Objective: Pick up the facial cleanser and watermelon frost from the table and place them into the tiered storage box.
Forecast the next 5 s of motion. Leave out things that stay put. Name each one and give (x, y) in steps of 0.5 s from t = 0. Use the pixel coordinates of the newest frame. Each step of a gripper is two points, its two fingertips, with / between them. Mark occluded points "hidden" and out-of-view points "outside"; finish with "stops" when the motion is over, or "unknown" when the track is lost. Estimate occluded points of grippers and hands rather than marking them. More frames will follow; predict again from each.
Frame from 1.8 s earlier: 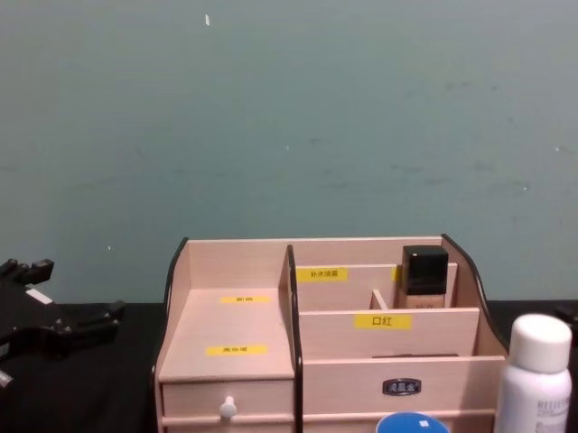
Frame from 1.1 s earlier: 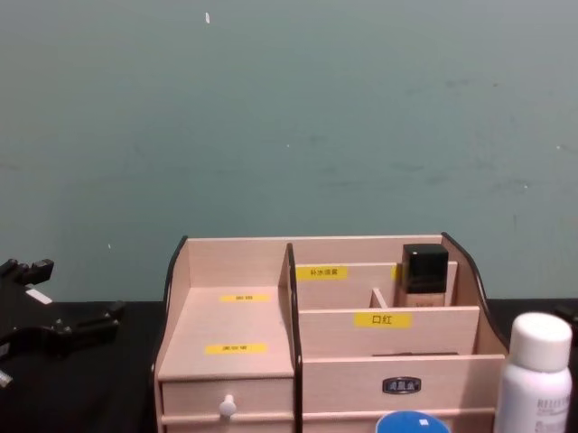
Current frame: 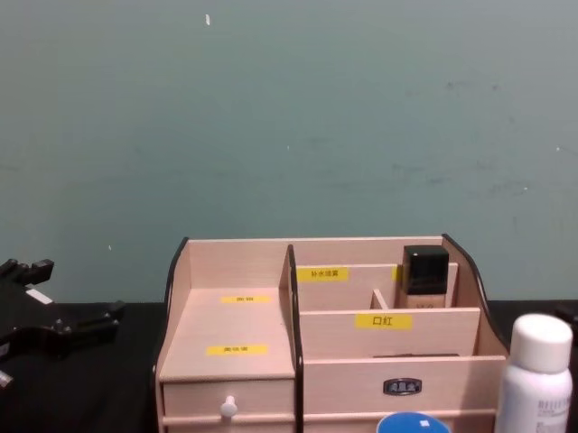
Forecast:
white spray bottle: (533, 406) (533, 406) (533, 406) (533, 406) (533, 406) (533, 406) (533, 406) (531, 407) (529, 408) (534, 392) (523, 324)
robot's right gripper: (565, 315)/outside (563, 248)/outside (547, 252)/outside (551, 345)/outside (534, 414)/outside (500, 410)/(557, 365) (478, 409)/(534, 364) (480, 406)/(531, 365) (489, 397)/(522, 371) (491, 391)/(524, 365) (496, 304)/(530, 280)

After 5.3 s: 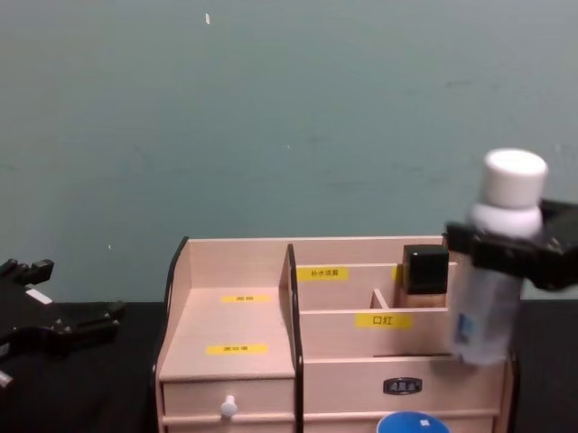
white spray bottle: (498, 257) (424, 229) (376, 215) (365, 221) (354, 233) (349, 257) (337, 270) (319, 277) stops
clear jar with blue lid: (413, 428) (413, 428) (413, 428) (413, 428) (413, 428) (413, 428) (409, 427) (401, 427) stops
robot's right gripper: (455, 234)/(489, 213) (375, 191)/(409, 176) (340, 194)/(373, 179) (333, 200)/(365, 186) (323, 213)/(355, 198) (319, 245)/(351, 229) (319, 249)/(350, 232) (312, 248)/(361, 223) (318, 224)/(371, 194) (335, 189)/(391, 156) (355, 204)/(412, 166)

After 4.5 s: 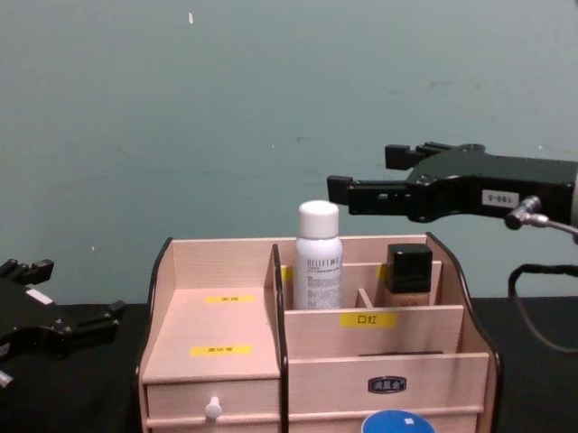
robot's right gripper: (335, 189)/(391, 156) (355, 204)/(412, 166) (372, 281)/(432, 233) (392, 379)/(453, 324) outside/(482, 395) outside/(483, 417) outside/(462, 423) outside/(444, 425) outside/(440, 419) outside/(432, 413) outside/(424, 414)

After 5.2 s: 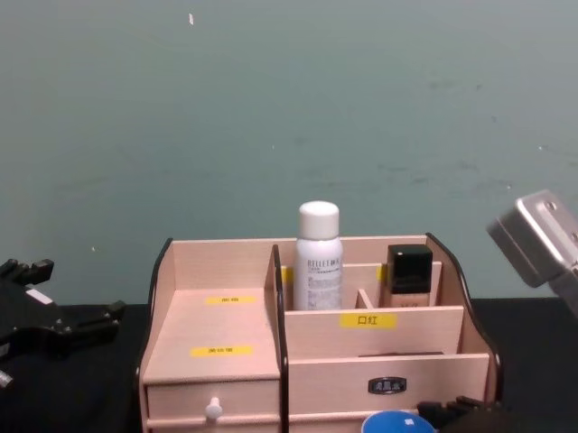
clear jar with blue lid: (397, 427) (397, 427) (396, 426) (388, 421) (309, 348) (234, 298) (225, 279) (222, 286) (216, 297) (214, 301) (214, 301)
robot's right gripper: outside/(424, 415) outside/(421, 417) outside/(416, 419) (364, 431)/(409, 397) (293, 336)/(341, 302) (195, 279)/(246, 249) (200, 264)/(247, 240) (198, 274)/(243, 252) (191, 282)/(239, 257) (188, 263)/(251, 230) (269, 156)/(339, 122)

